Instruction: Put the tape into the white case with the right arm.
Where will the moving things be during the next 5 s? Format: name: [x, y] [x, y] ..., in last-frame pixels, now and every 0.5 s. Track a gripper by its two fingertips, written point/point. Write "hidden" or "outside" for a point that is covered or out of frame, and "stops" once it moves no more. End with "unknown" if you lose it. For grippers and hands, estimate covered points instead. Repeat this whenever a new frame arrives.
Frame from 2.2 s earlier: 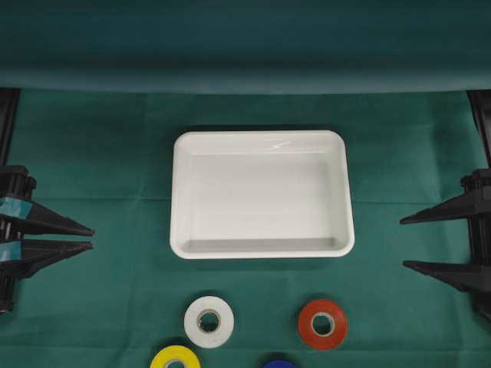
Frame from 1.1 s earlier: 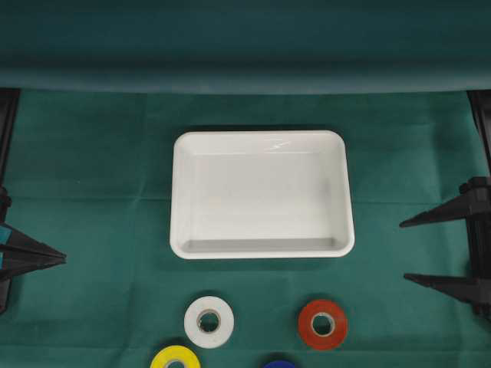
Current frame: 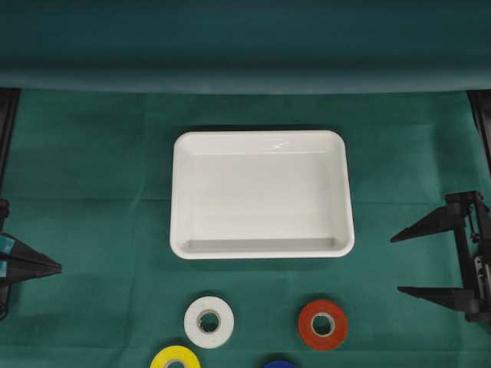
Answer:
right gripper: [390, 241]/[397, 288] [360, 253]/[368, 300] [314, 267]/[324, 313] [251, 290]/[261, 336] [198, 312]/[208, 356] [165, 331]/[176, 366] [158, 342]/[169, 366] [157, 350]/[169, 366] [158, 355]/[168, 366] [160, 362]/[166, 366] [158, 356]/[164, 366]

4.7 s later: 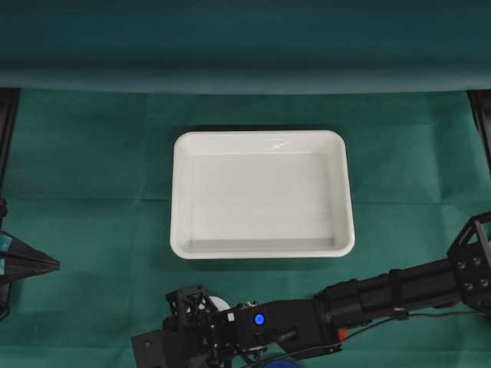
yellow tape roll: hidden hidden [169, 330] [167, 245] [183, 183] [203, 184] [206, 184] [209, 182] [213, 179] stops
right gripper: [160, 362]/[166, 366] [157, 351]/[163, 366] [160, 322]/[164, 346] [162, 236]/[163, 261] [179, 172]/[178, 196] [199, 172]/[198, 197] [203, 171]/[202, 199] [214, 168]/[212, 204] [225, 165]/[222, 210] [293, 175]/[289, 217] [341, 191]/[337, 232]

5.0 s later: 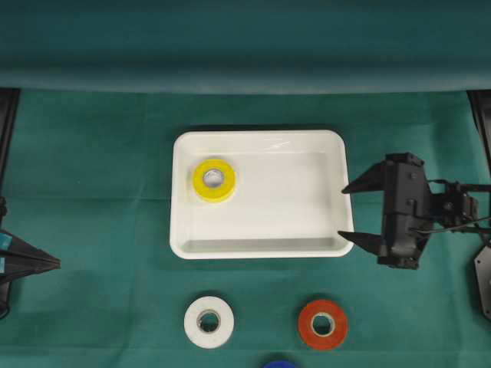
red tape roll: [322, 324] [322, 324] [322, 324] [322, 324] [322, 324] [322, 324] [322, 324] [321, 324] [319, 322] [319, 315] [320, 304]
right gripper: [341, 192]/[338, 232] [364, 241]/[369, 286] [374, 271]/[386, 316] [376, 289]/[391, 332] [339, 309]/[356, 351] [324, 314]/[341, 355] [317, 319]/[333, 357] [315, 323]/[327, 353] [315, 323]/[323, 349] [316, 318]/[324, 342] [319, 312]/[326, 333]

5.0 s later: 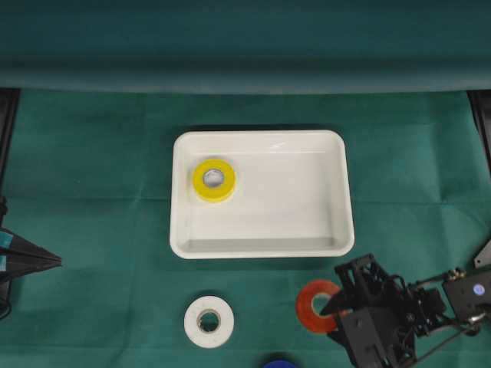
red tape roll: [320, 306] [315, 249] [313, 222] [311, 219] stops
right gripper: [319, 314]/[326, 334] [314, 255]/[318, 277] [311, 228]/[312, 249] [316, 225]/[321, 258] [334, 224]/[339, 265] [373, 225]/[376, 266] [374, 243]/[380, 285] [375, 275]/[388, 317] [354, 299]/[370, 341] [302, 322]/[319, 360] [265, 349]/[285, 366]

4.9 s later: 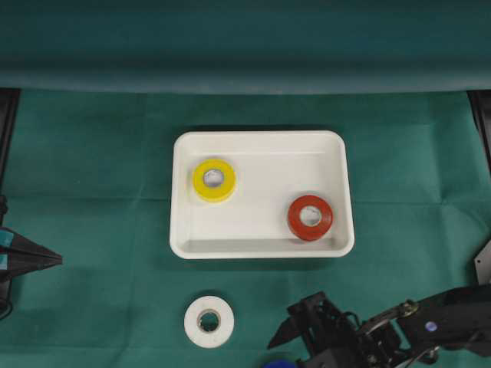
blue tape roll: [280, 366] [280, 366] [280, 366] [279, 366] [277, 366] [273, 349] [267, 301] [262, 252] [265, 196] [264, 181] [263, 181]
right gripper: [267, 348]/[287, 366] [258, 353]/[278, 366] [256, 353]/[276, 366] [257, 354]/[275, 366] [258, 356]/[274, 366] [259, 338]/[271, 352] [258, 289]/[265, 311] [257, 240]/[259, 269] [262, 183]/[261, 211] [262, 162]/[259, 196] [285, 165]/[281, 204]

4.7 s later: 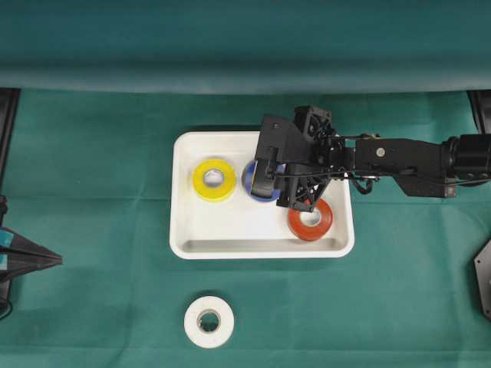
right gripper: [262, 159]/[259, 198] [298, 169]/[294, 207] [334, 178]/[329, 217] [365, 187]/[360, 227] [377, 197]/[373, 236] [383, 226]/[384, 266] [386, 274]/[398, 314] [385, 305]/[403, 345] [359, 329]/[380, 358] [316, 360]/[340, 366] [296, 366]/[320, 366]

